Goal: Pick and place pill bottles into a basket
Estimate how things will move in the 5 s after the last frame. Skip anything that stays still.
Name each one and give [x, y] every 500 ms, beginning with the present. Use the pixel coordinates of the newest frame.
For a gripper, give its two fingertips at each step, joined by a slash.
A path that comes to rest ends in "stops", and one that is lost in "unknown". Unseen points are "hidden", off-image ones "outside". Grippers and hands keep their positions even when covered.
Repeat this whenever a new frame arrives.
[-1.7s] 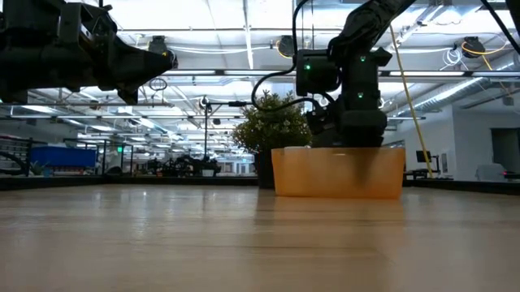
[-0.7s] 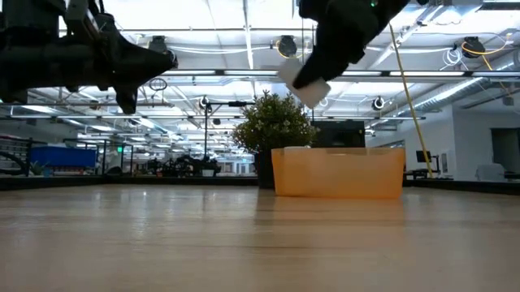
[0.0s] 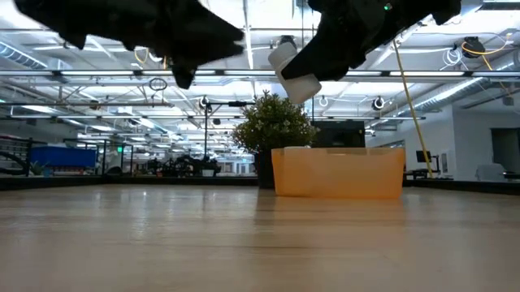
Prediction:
white pill bottle: [294, 73] [300, 69] [296, 60] [291, 50] [287, 42] [287, 47] [293, 71] [320, 102] [347, 133] hidden hidden
robot's left gripper: [244, 49]/[244, 37] [273, 70]/[288, 41] [282, 55]/[295, 18] [280, 53]/[292, 21] [285, 33]/[290, 15] [284, 35]/[291, 18] [286, 61]/[293, 49] [336, 88]/[344, 77] [355, 128]/[365, 123] [352, 147]/[360, 144] [351, 153]/[361, 150]
robot's right gripper: [285, 80]/[286, 87] [290, 77]/[291, 84] [282, 58]/[283, 68] [277, 38]/[275, 54] [278, 36]/[275, 54] [299, 64]/[295, 80] [347, 78]/[352, 82] [360, 67]/[364, 75] [369, 60]/[372, 69] stops

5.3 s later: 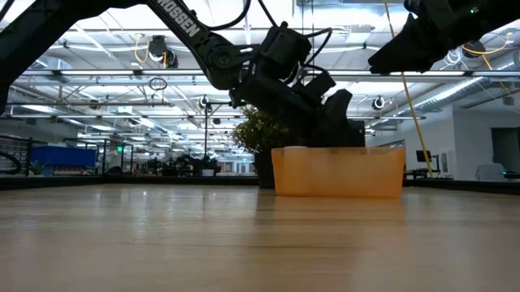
robot's left gripper: [347, 150]/[364, 146] [350, 94]/[364, 81] [334, 30]/[335, 29] outside outside [87, 60]/[66, 43] [10, 27]/outside outside outside outside outside
robot's right gripper: [371, 65]/[374, 73] [372, 63]/[373, 72] [389, 57]/[376, 75] [388, 67]/[378, 84] [387, 71]/[377, 87] stops

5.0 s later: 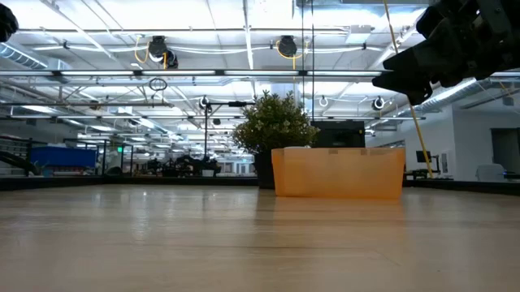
robot's left gripper: outside outside outside outside outside outside outside outside outside outside [114, 93]/[85, 72]

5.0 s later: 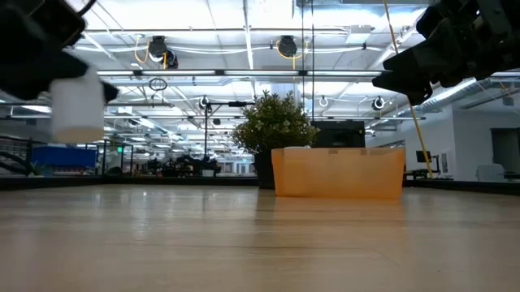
white pill bottle: [78, 101] [228, 57] [325, 120] [292, 168] [227, 186] [203, 185] [179, 183] [159, 183] [159, 184] [204, 148] [274, 183]
robot's left gripper: [114, 93]/[85, 72] [248, 47]/[243, 30] [349, 76]/[355, 66] [358, 77]/[358, 74] [218, 102]/[215, 98] [199, 126]/[190, 101] [185, 139]/[186, 112] [168, 181]/[174, 168] [184, 199]/[192, 184] [228, 152]/[226, 137] [264, 96]/[262, 80]
robot's right gripper: [384, 69]/[375, 85] [384, 70]/[375, 85] [384, 69]/[375, 85] [384, 69]/[375, 85] [384, 70]/[375, 85] [384, 70]/[375, 86] [384, 70]/[375, 86] [382, 56]/[372, 73] [376, 27]/[369, 49] [372, 48]/[364, 68] [380, 77]/[366, 99]

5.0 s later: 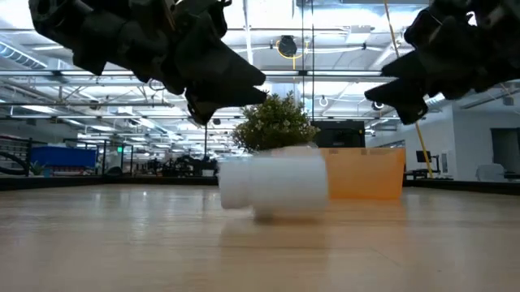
white pill bottle: [274, 183] [307, 197] [257, 204] [232, 203] [192, 177] [197, 102] [188, 88] [215, 15] hidden hidden hidden
robot's left gripper: [264, 96]/[262, 80] [230, 84]/[225, 71] [156, 42]/[145, 26] [135, 53]/[122, 36] [134, 85]/[123, 70] [164, 100]/[150, 58] [187, 96]/[171, 45] outside outside outside outside
robot's right gripper: [380, 77]/[366, 99] [339, 79]/[317, 103] [267, 220]/[260, 220] [224, 267]/[230, 245] [191, 211]/[203, 204] [194, 120]/[206, 122] [185, 104]/[198, 107] [195, 35]/[209, 43] outside outside outside

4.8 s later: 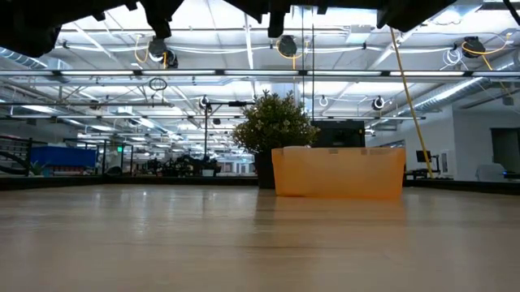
white pill bottle: hidden hidden hidden [226, 3] [252, 21] [296, 57] [350, 112] [367, 144] [367, 150] [367, 155] [367, 160]
robot's left gripper: outside outside outside outside [237, 1]/outside [303, 50]/[305, 37] [357, 96]/[362, 87] [375, 128]/[383, 123] [372, 138]/[380, 135] [370, 140]/[379, 137] [370, 142]/[383, 137]
robot's right gripper: outside outside outside outside outside outside/[354, 14] outside/[377, 0] stops

